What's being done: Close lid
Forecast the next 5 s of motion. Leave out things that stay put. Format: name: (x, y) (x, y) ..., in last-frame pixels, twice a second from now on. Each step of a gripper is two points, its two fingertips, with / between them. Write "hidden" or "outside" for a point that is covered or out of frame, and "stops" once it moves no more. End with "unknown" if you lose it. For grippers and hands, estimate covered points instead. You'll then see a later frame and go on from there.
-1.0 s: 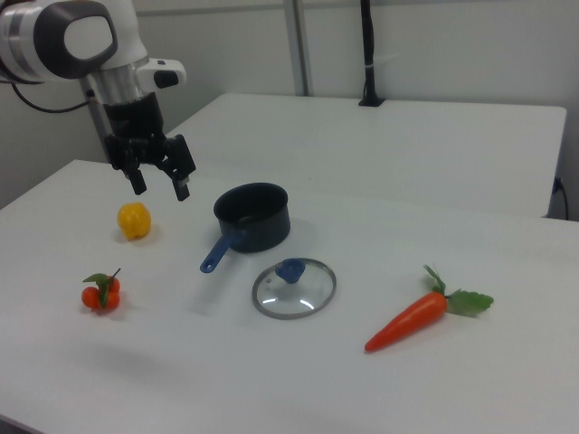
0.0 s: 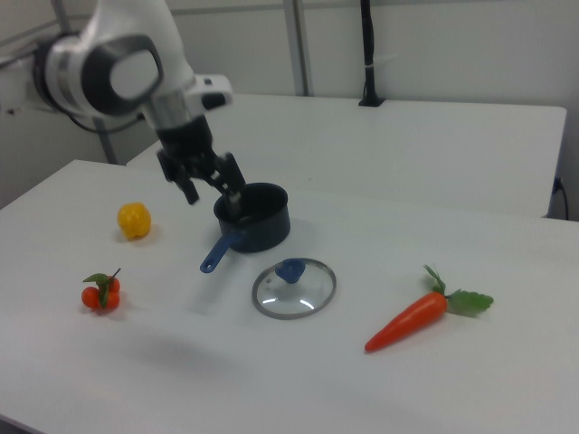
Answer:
glass lid with blue knob: (294, 288) (294, 288) (294, 288) (294, 288) (294, 288) (294, 287) (292, 287) (291, 286) (295, 280) (285, 257) (272, 229)
gripper: (235, 211)/(197, 203) (269, 259)/(233, 248) (298, 278)/(263, 266) (306, 284)/(272, 272) (303, 281)/(274, 271) (302, 278)/(276, 268) (299, 276)/(275, 264) (298, 277)/(276, 266) (299, 274)/(279, 264) (308, 244)/(288, 235) (291, 197)/(270, 191)

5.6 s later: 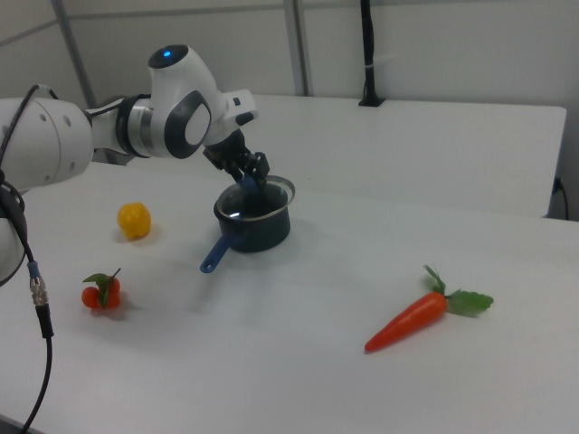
gripper: (263, 186)/(242, 181) (259, 185)/(238, 181) (257, 190)/(237, 186) (254, 188)/(233, 184) (256, 184)/(236, 180) (256, 188)/(235, 184) (255, 190)/(235, 186) (256, 191)/(234, 187) (258, 183)/(226, 177) (232, 179)/(199, 174) (199, 188)/(164, 183)

